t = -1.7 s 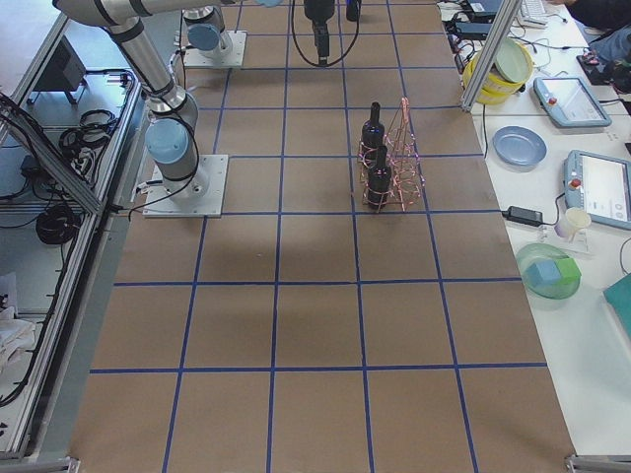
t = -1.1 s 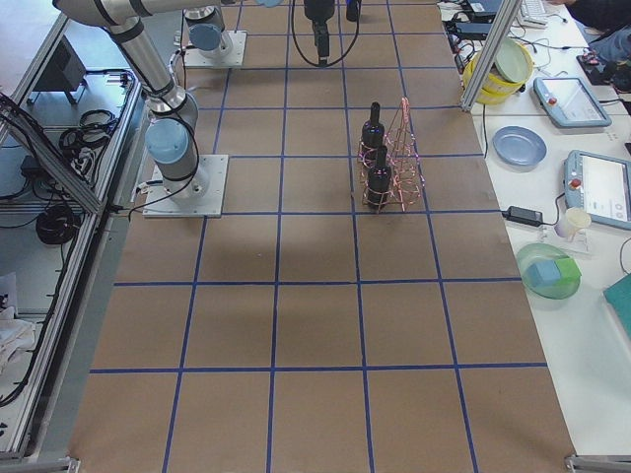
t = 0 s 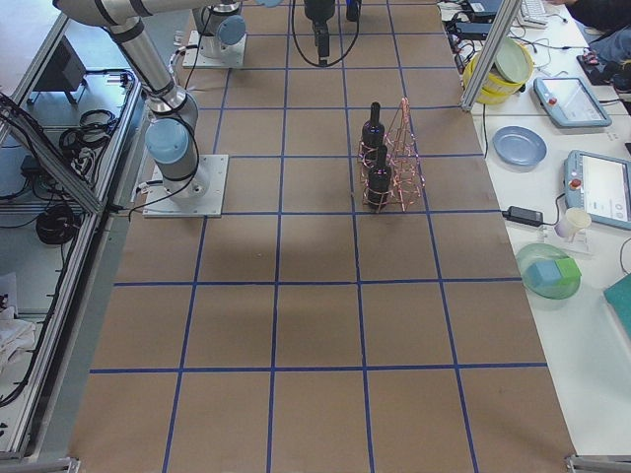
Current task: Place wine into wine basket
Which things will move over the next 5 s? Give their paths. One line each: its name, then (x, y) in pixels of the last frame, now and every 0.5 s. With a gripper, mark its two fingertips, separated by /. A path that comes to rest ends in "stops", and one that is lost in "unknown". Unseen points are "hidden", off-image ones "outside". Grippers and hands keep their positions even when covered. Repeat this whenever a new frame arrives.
dark wine bottle: (353, 4) (353, 4) (353, 4) (353, 4) (353, 4) (353, 4) (353, 4) (353, 4) (354, 3) (350, 8) (340, 18)

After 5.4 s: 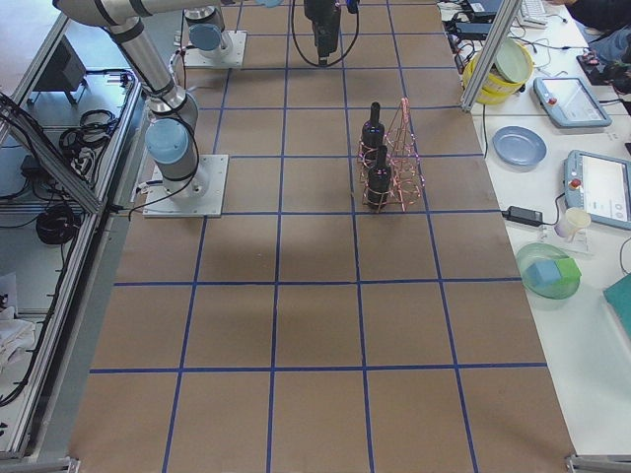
dark wine bottle: (330, 28) (311, 42) (299, 52) (297, 56) (298, 58) (299, 60) stops
robot's left gripper: outside/(331, 0) (309, 15)/(311, 20) (297, 28)/(299, 33) (293, 33)/(295, 39) (297, 34)/(299, 39) (297, 37)/(299, 42) (297, 38)/(300, 43) (298, 40)/(301, 45) (299, 40)/(302, 45) (299, 40)/(302, 46) (299, 34)/(306, 45)

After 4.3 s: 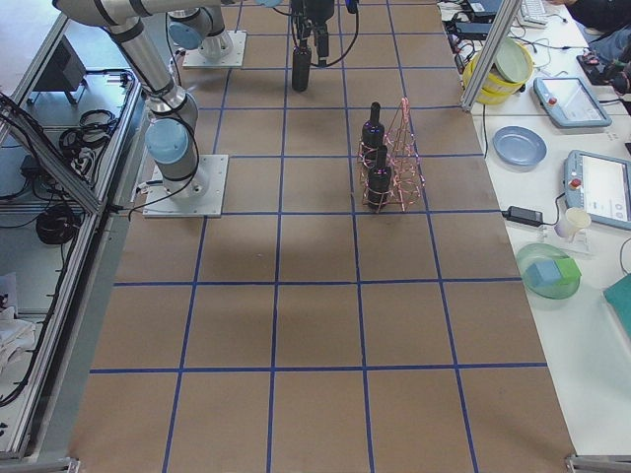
robot's left gripper: (299, 40)/(302, 45) (298, 38)/(303, 46) (310, 19)/(318, 32) outside outside stops
robot's right gripper: (319, 47)/(323, 66) (319, 47)/(323, 66) (319, 47)/(323, 66) (318, 45)/(321, 64) (315, 37)/(315, 56) (314, 27)/(312, 45) (310, 22)/(308, 39) (307, 18)/(303, 35) (310, 14)/(306, 30) (308, 18)/(306, 33) (305, 23)/(304, 37)

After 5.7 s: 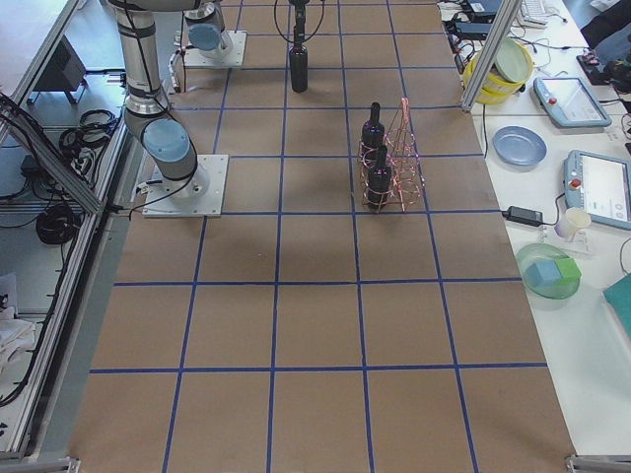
dark wine bottle: (299, 64) (299, 64) (299, 64) (302, 62) (308, 59) (313, 57) (320, 66) (328, 77) (335, 89) (352, 103) (368, 114)
robot's right gripper: (302, 30)/(302, 42) (300, 31)/(299, 43) (298, 35)/(298, 42) (298, 36)/(298, 41) (301, 32)/(301, 37) (310, 27)/(310, 32) (321, 24)/(321, 30) (330, 31)/(330, 38) (338, 50)/(338, 57) (356, 65)/(357, 73) (375, 74)/(376, 81)

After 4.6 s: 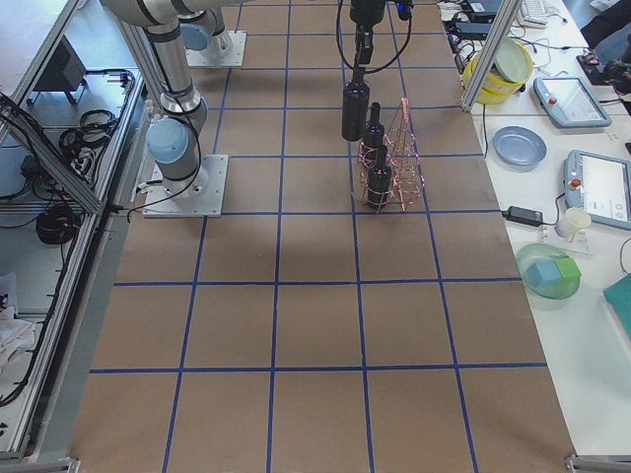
dark wine bottle: (355, 105) (370, 116) (385, 126) (384, 133) (384, 139) (382, 143) (380, 147) (380, 154) (379, 157) stops
robot's right gripper: (359, 66)/(360, 73) (377, 77)/(378, 84) (389, 92)/(391, 99) (387, 102)/(389, 109) (390, 103)/(392, 111) (389, 107)/(391, 114) (386, 112)/(389, 120) (387, 120)/(389, 128) (384, 127)/(387, 135) (385, 129)/(388, 137) (379, 105)/(387, 126)

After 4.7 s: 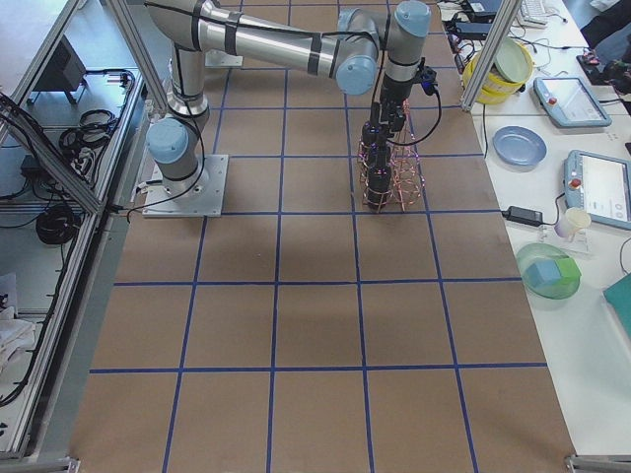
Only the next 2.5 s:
robot's left gripper: outside/(325, 1) outside outside outside outside outside
robot's right gripper: (384, 121)/(390, 136) (370, 91)/(378, 112) (341, 56)/(346, 76) (327, 40)/(329, 58) (338, 37)/(343, 54) (341, 39)/(344, 58)

